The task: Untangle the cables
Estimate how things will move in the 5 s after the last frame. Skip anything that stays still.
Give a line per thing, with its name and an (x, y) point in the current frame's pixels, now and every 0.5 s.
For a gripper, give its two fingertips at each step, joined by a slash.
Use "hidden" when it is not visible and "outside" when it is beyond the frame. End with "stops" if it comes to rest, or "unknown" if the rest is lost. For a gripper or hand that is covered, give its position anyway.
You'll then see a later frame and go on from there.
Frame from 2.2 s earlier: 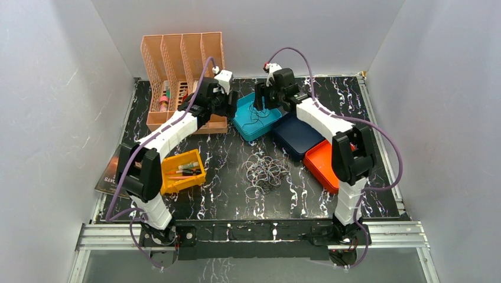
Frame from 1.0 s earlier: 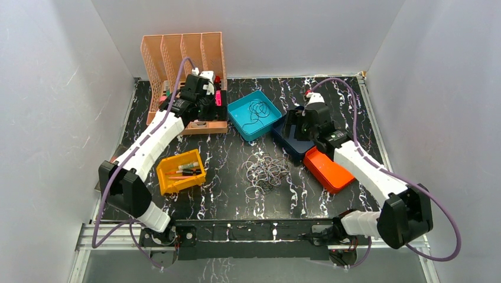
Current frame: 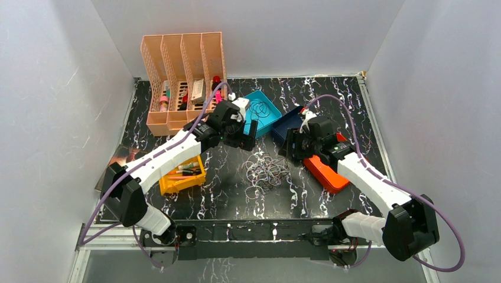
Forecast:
thin black cable: (267, 173) (267, 173) hidden hidden hidden hidden (266, 168) (262, 159) (262, 128) (260, 114) (257, 109)
robot's left gripper: (233, 138)/(254, 144) (237, 142)/(257, 147) (257, 167)/(273, 177) (268, 176)/(280, 185) (277, 180)/(280, 182) (275, 171)/(276, 171) (271, 150)/(272, 151) (266, 132)/(267, 132) (260, 105)/(261, 106) (256, 96)/(257, 96) (250, 94)/(251, 95)
robot's right gripper: (279, 152)/(291, 152) (282, 165)/(293, 166) (288, 163)/(298, 166) (290, 162)/(300, 166) (291, 163)/(301, 166) (290, 161)/(301, 165) (284, 156)/(297, 154) (283, 149)/(297, 141) (278, 139)/(291, 127) (279, 141)/(293, 132) (284, 149)/(298, 142)

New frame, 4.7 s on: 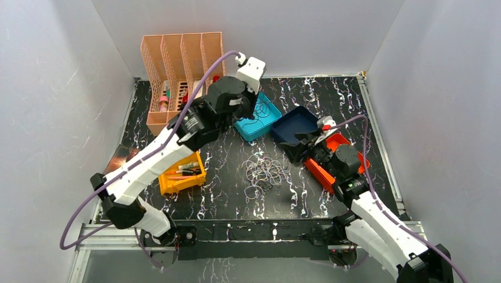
robot's left gripper: (254, 95)/(255, 96) (250, 95)/(251, 96) (252, 91)/(253, 92) (251, 96)/(252, 96) (252, 106)/(253, 107) (248, 106)/(256, 109) (238, 103)/(250, 106) (231, 118)/(244, 122) (231, 126)/(244, 130) (247, 152)/(258, 158) (252, 172)/(262, 178)
robot's right gripper: (280, 142)/(294, 133) (284, 150)/(298, 143) (284, 151)/(297, 145) (284, 152)/(298, 146) (284, 152)/(298, 146) (284, 152)/(298, 147) (287, 154)/(302, 151) (288, 156)/(304, 156) (287, 159)/(304, 159) (287, 161)/(303, 162) (285, 165)/(300, 165)

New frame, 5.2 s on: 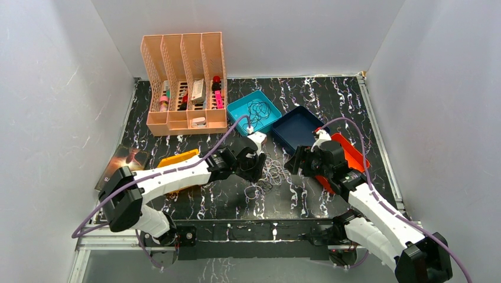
thin black cable: (262, 175) (262, 175) (262, 175) (262, 174) (260, 168) (256, 158) (256, 145) (257, 127) (257, 109) (254, 90) (251, 71)
robot's left gripper: (251, 170)/(261, 175) (250, 171)/(259, 175) (251, 168)/(259, 172) (256, 166)/(257, 167) (255, 145)/(256, 145) (253, 128)/(254, 128) (255, 116)/(256, 116) (257, 109)/(258, 109) (257, 81)/(258, 82) (247, 54)/(248, 54) (243, 50)/(245, 50)
robot's right gripper: (285, 165)/(299, 165) (285, 165)/(299, 165) (285, 165)/(299, 165) (285, 164)/(299, 165) (286, 161)/(300, 161) (284, 152)/(298, 147) (272, 149)/(283, 138) (254, 129)/(262, 119) (246, 134)/(250, 129) (253, 151)/(255, 149) (260, 152)/(261, 152)

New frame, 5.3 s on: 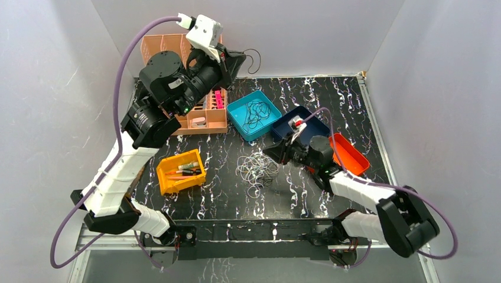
thin black cable: (250, 61) (258, 66) (271, 71) (267, 68) (263, 83) (258, 100) (254, 114) stops
robot's left gripper: (244, 53)/(245, 54) (253, 59)/(254, 60) (268, 66)/(269, 67) (263, 61)/(264, 62) (258, 72)/(259, 72) (256, 103)/(257, 104) (251, 110)/(252, 111) (247, 112)/(254, 114) (245, 95)/(256, 99) (236, 97)/(251, 102) (227, 118)/(242, 123)
robot's right gripper: (263, 149)/(264, 148) (275, 146)/(280, 144) (282, 153)/(293, 150) (284, 154)/(296, 151) (284, 155)/(296, 152) (284, 155)/(296, 153) (285, 156)/(296, 153) (286, 156)/(297, 153) (286, 155)/(298, 153) (288, 153)/(301, 153) (287, 155)/(302, 156)

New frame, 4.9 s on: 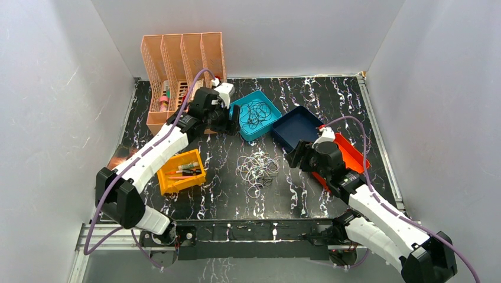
robot's left gripper: (224, 124)/(240, 128) (226, 134)/(242, 139) (241, 155)/(255, 161) (255, 167)/(265, 172) (248, 165)/(258, 170) (244, 162)/(256, 167) (243, 161)/(254, 165) (241, 156)/(253, 160) (237, 150)/(253, 155) stops
robot's right gripper: (287, 155)/(302, 157) (285, 159)/(302, 159) (280, 164)/(295, 162) (283, 167)/(294, 167) (271, 182)/(280, 180) (264, 183)/(271, 183) (268, 181)/(268, 181) (275, 168)/(275, 168) (276, 158)/(276, 158) (279, 150)/(279, 150) (278, 145)/(278, 145)

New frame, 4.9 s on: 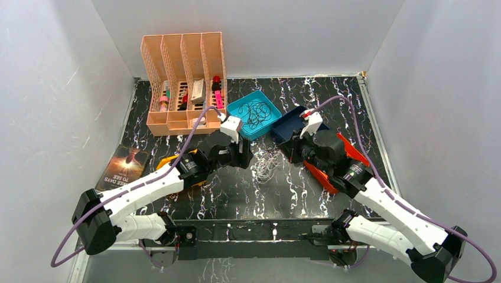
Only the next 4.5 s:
tangled white cables: (266, 167) (265, 167) (263, 170) (261, 174) (260, 177) (259, 179) (259, 180) (260, 178) stops
robot's left gripper: (236, 149)/(252, 154) (239, 145)/(255, 153) (240, 140)/(255, 151) (251, 150)/(262, 160) (257, 150)/(265, 162) (261, 158)/(265, 165) (263, 162)/(264, 163) (261, 154)/(261, 155) (259, 150)/(260, 151) (260, 148)/(261, 149)
robot's right gripper: (279, 145)/(279, 145) (276, 146)/(276, 146) (266, 161)/(266, 161) (267, 162)/(267, 162) (264, 168)/(264, 168) (263, 170)/(263, 170) (263, 170)/(263, 170) (266, 167)/(273, 157) (264, 166)/(275, 150) (252, 157)/(262, 143)

